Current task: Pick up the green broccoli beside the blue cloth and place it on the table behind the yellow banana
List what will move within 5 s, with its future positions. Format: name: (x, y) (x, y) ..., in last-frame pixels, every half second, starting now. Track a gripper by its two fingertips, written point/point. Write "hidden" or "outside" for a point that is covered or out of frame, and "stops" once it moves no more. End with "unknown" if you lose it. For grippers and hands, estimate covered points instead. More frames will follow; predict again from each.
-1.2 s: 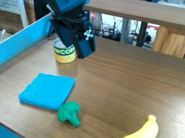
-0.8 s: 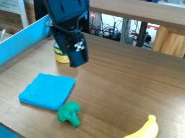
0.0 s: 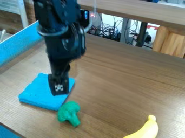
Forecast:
green toy broccoli: (69, 114) (69, 114) (69, 114) (69, 114) (63, 115) (55, 117) (49, 115) (77, 103) (105, 91) (133, 79) (148, 81)
black robot gripper: (59, 95)/(60, 80) (90, 120)/(92, 107) (90, 128)/(93, 115) (77, 127)/(80, 115) (68, 128)/(72, 116) (61, 130)/(66, 119) (59, 128)/(61, 122) (87, 115)/(89, 109) (116, 102)/(117, 97) (145, 88)/(145, 84) (161, 86)/(158, 82)

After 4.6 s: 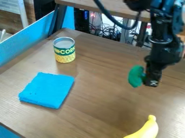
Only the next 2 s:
green toy broccoli: (138, 77) (151, 82) (150, 90) (146, 96) (145, 98)
black robot gripper: (150, 86)/(150, 81) (163, 86)/(159, 82) (161, 91)/(156, 88) (161, 96)/(146, 88) (154, 86)/(134, 77)

